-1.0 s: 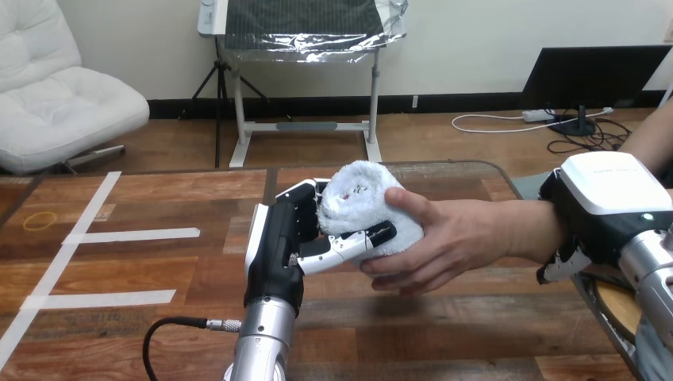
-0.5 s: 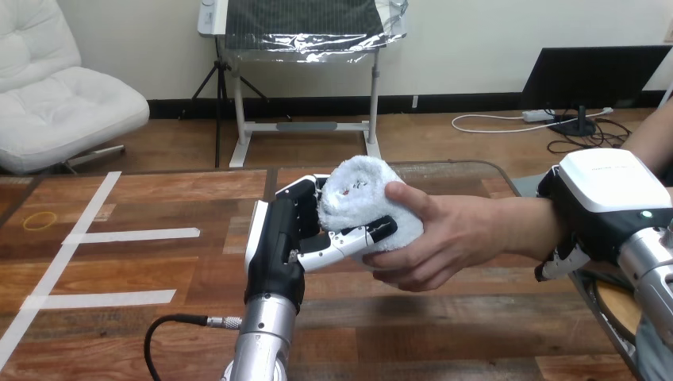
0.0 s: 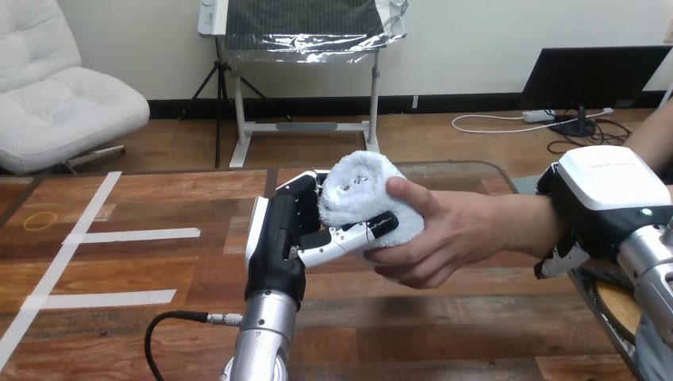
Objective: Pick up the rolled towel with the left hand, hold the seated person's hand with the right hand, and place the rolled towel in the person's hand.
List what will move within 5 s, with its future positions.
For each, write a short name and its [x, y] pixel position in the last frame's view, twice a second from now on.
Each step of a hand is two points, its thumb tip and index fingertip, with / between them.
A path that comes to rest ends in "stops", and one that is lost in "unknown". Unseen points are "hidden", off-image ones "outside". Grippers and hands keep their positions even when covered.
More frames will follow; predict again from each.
rolled light blue towel: [371, 201] [373, 198] [383, 191] [393, 184] [413, 167] [423, 161] [426, 165] [427, 173] [424, 178] stops
left robot hand: [395, 220]/[353, 179] [399, 216]/[355, 175] [406, 213]/[364, 166] [413, 210]/[373, 157] [431, 210]/[390, 134] [449, 215]/[398, 123] [452, 223]/[400, 126] [451, 232]/[399, 133] [443, 237]/[391, 140] [433, 239]/[381, 144] [421, 236]/[375, 142]
right robot hand: [537, 273]/[539, 198] [538, 269]/[539, 195] [536, 268]/[528, 189] [533, 268]/[517, 183] [511, 271]/[496, 174] [503, 272]/[489, 167] [502, 277]/[490, 169] [496, 282]/[486, 169] [496, 284]/[482, 172] [498, 285]/[484, 174] [513, 287]/[501, 177]
human hand: [387, 184]/[365, 255] [391, 180]/[368, 252] [404, 174]/[378, 245] [417, 168]/[387, 238] [446, 150]/[409, 230] [459, 149]/[421, 228] [461, 153]/[420, 230] [462, 159]/[414, 229] [454, 165]/[408, 232] [447, 169]/[409, 238] [448, 166]/[406, 234]

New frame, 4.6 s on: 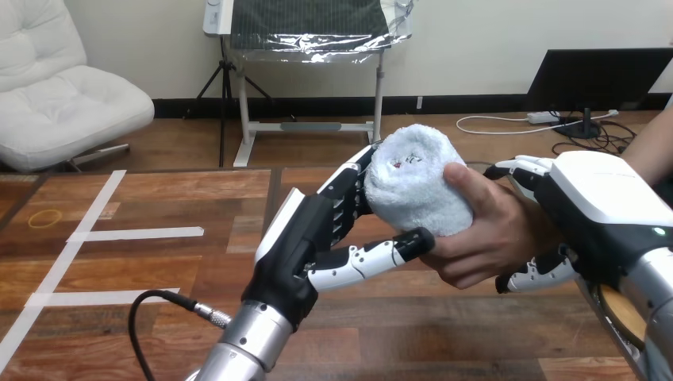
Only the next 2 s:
rolled light blue towel: [419, 182] [420, 179] [422, 173] [425, 166] [426, 164]
left robot hand: [431, 239]/[379, 144] [418, 236]/[374, 142] [407, 234]/[369, 139] [399, 234]/[359, 137] [393, 234]/[350, 138]
right robot hand: [498, 285]/[485, 175] [516, 288]/[505, 177] [528, 292]/[520, 181] [520, 290]/[516, 180] [506, 282]/[506, 175]
human hand: [446, 169]/[410, 240] [449, 165]/[406, 233] [454, 157]/[404, 224] [457, 149]/[407, 216] [457, 147]/[407, 214]

